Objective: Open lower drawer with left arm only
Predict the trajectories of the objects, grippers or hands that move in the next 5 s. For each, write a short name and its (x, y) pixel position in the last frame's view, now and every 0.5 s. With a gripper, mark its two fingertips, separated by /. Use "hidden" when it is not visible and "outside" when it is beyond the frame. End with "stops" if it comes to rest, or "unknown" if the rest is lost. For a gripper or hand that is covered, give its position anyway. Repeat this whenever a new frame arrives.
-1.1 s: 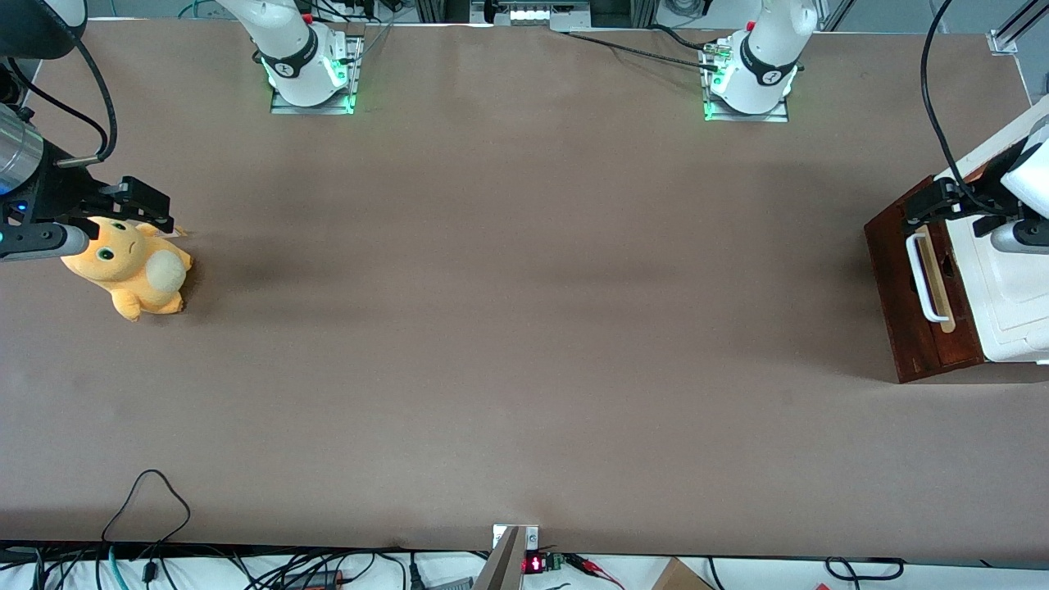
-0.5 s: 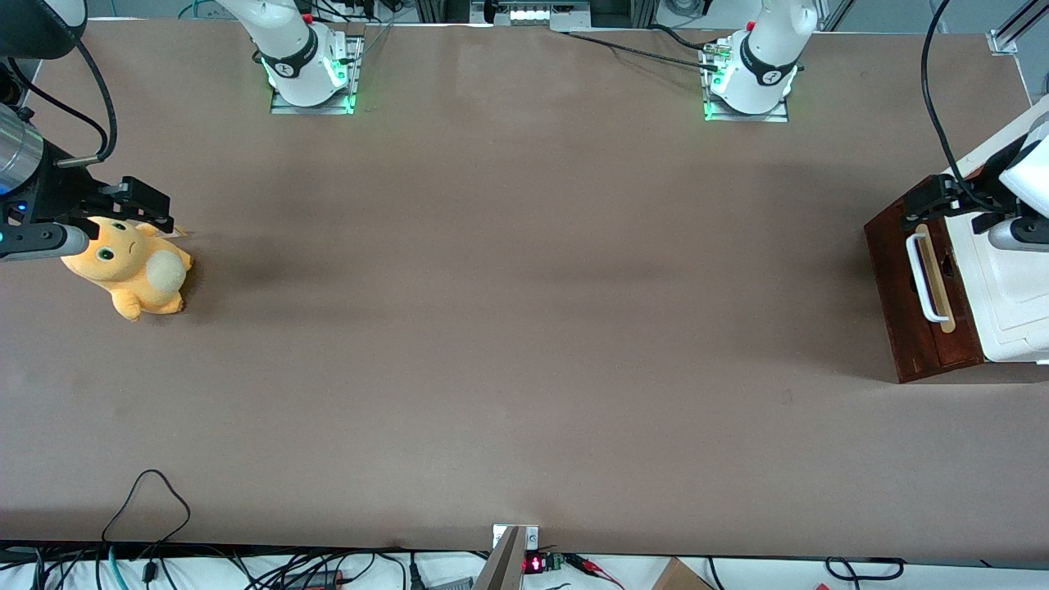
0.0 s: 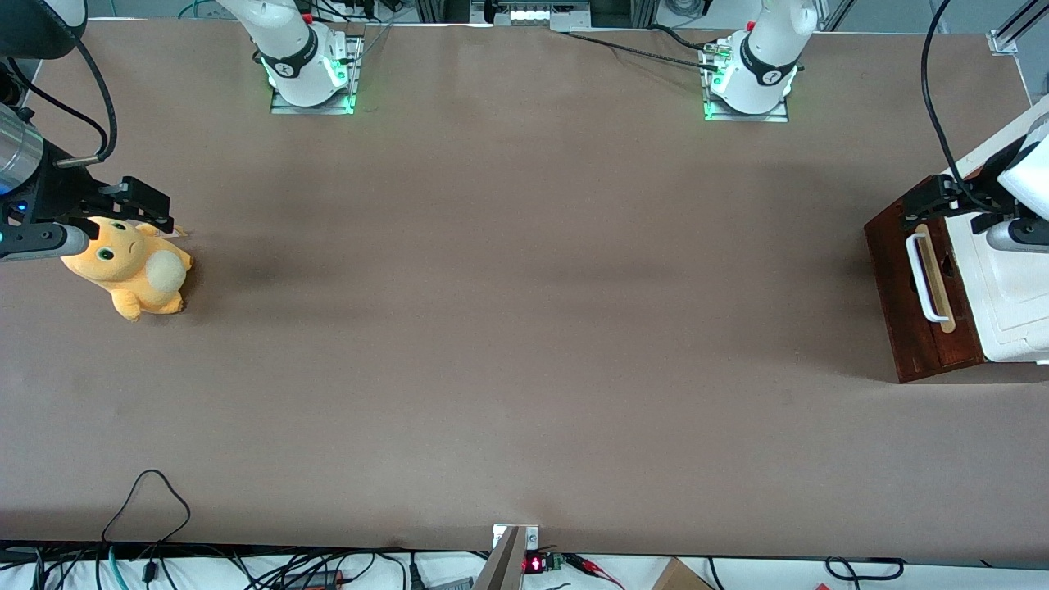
gripper: (904, 223)/(971, 227) (900, 226)/(968, 230) (909, 240)/(989, 234) (891, 260)/(958, 246) (876, 263)/(926, 245) (892, 257)/(930, 239) (887, 260)/(918, 244) (896, 268)/(928, 251) (914, 275)/(945, 260) (924, 274)/(944, 265) (924, 274)/(943, 267)

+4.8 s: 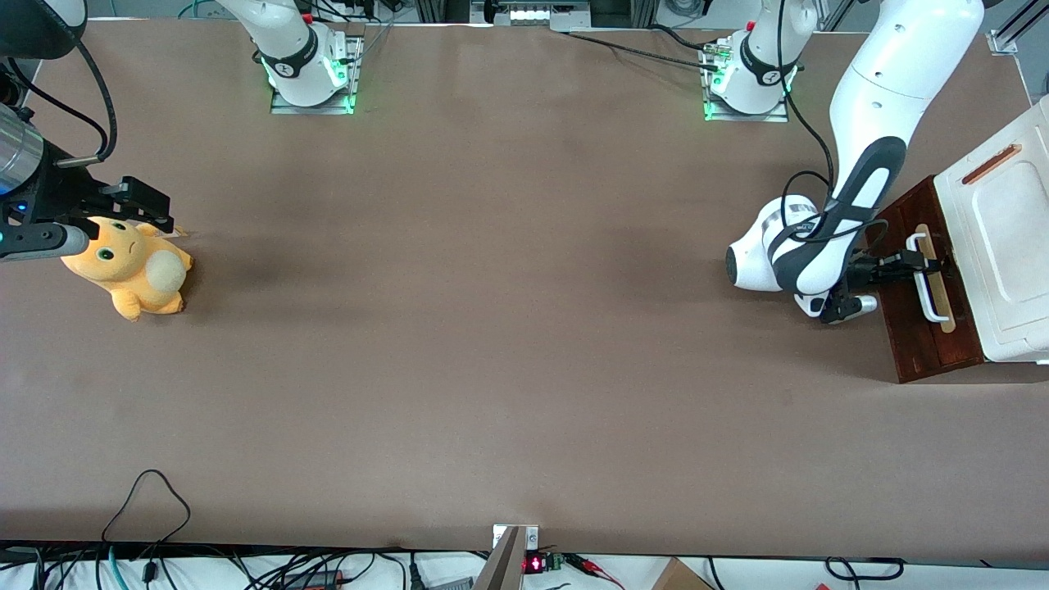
dark wooden drawer with white handle: (947, 277) (947, 277) (947, 277) (944, 277) (928, 279) (914, 280) stops
gripper: (923, 274)/(941, 266) (926, 274)/(942, 267) (933, 273)/(939, 270) (932, 273)/(938, 270) (904, 277)/(911, 274) (880, 279)/(886, 277) (847, 292)/(857, 288) (829, 297)/(859, 286) (804, 299)/(854, 286) (806, 271)/(871, 263) (854, 239)/(920, 238)

